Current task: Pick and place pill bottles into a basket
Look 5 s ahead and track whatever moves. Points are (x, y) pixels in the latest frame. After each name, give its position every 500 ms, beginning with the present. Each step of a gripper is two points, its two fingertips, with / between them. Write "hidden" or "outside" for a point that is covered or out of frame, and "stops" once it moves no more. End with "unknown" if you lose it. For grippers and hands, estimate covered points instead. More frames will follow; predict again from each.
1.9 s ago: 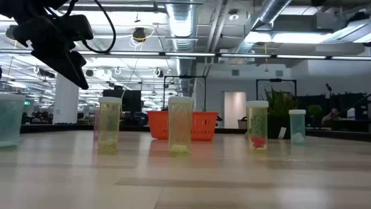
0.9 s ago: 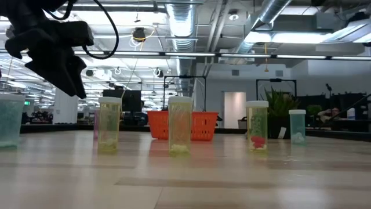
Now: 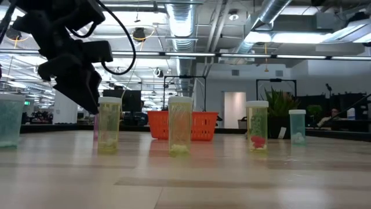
pink pill bottle: (99, 126) (99, 126) (113, 113) (134, 91) (163, 90) (168, 111) (168, 121) (168, 124) stops
robot's left gripper: (103, 113)/(98, 114) (105, 115)/(101, 115) (106, 114)/(104, 115) (137, 80)/(138, 80) (166, 84)/(167, 83) (169, 105)/(170, 104) (171, 112)/(172, 112) (171, 116)/(172, 115) (170, 116)/(172, 115) (148, 58)/(147, 52) (60, 54)/(45, 40)

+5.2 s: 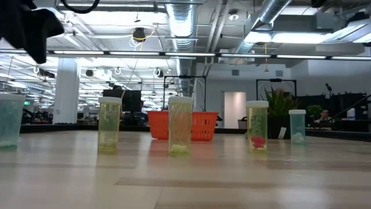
large teal pill bottle: (8, 121) (8, 121) (8, 121) (11, 121) (50, 93) (105, 80) (155, 89) (184, 102) (183, 115) (181, 119) (181, 121)
robot's left gripper: (42, 62)/(21, 48) (21, 88)/outside (24, 102)/outside (23, 112)/(1, 111) (43, 97)/(34, 95) (160, 35)/(160, 32) (183, 81)/(183, 78) (190, 95)/(191, 93) (189, 109)/(190, 108) (189, 114)/(190, 114) (188, 117)/(188, 117)

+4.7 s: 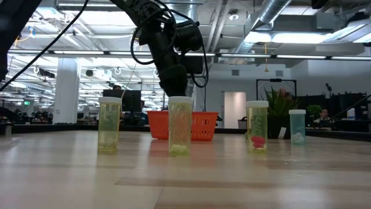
yellow pill bottle: (109, 124) (109, 124) (109, 124) (109, 124) (109, 124) (109, 124) (109, 124) (109, 124) (109, 124) (110, 124) (123, 109)
robot's left gripper: (186, 115)/(187, 115) (188, 122)/(188, 123) (186, 126)/(186, 126) (187, 125)/(186, 126) (190, 109)/(190, 108) (164, 55)/(159, 43) (107, 58)/(85, 39) (114, 89)/(93, 78) (118, 111)/(94, 104) (119, 111)/(104, 106) (121, 107)/(112, 104)

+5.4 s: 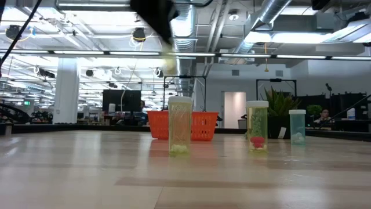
yellow pill bottle: (169, 55) (196, 73) (200, 94) (202, 113) (200, 123) stops
robot's left gripper: (175, 48)/(172, 45) (200, 65)/(200, 62) (203, 105)/(202, 104) (207, 107)/(207, 107) (203, 116)/(202, 115) (205, 115)/(204, 114) (194, 36)/(189, 26) outside (171, 77)/(152, 69) (183, 86)/(163, 77) (198, 102)/(179, 97)

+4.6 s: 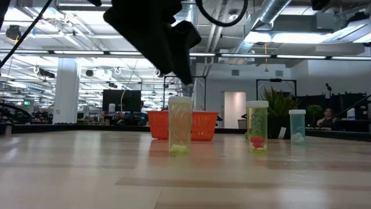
yellow pill bottle: (180, 125) (180, 125) (181, 125) (184, 110) (192, 66) (202, 72) (201, 105) (207, 110) (206, 117) (205, 123) (205, 124)
robot's left gripper: (189, 83)/(170, 73) (197, 105)/(178, 100) (190, 116)/(173, 115) (189, 115)/(182, 115) (202, 44)/(198, 42) (205, 70)/(204, 69) (206, 99)/(205, 99) (211, 105)/(210, 104) (210, 114)/(209, 113) (208, 117)/(207, 116) (206, 117)/(204, 116)

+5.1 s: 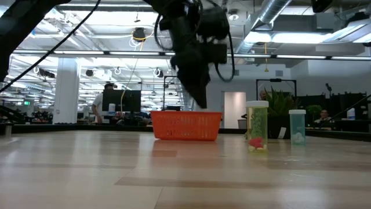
robot's left gripper: (205, 109)/(202, 108) (175, 7)/outside outside (76, 10)/outside (72, 21)/(51, 7) (77, 33)/(58, 20) (72, 32)/(49, 19) stops
robot's right gripper: outside outside outside outside outside outside outside outside (290, 26)/(290, 26) (304, 40)/(296, 45) (303, 93)/(294, 95)

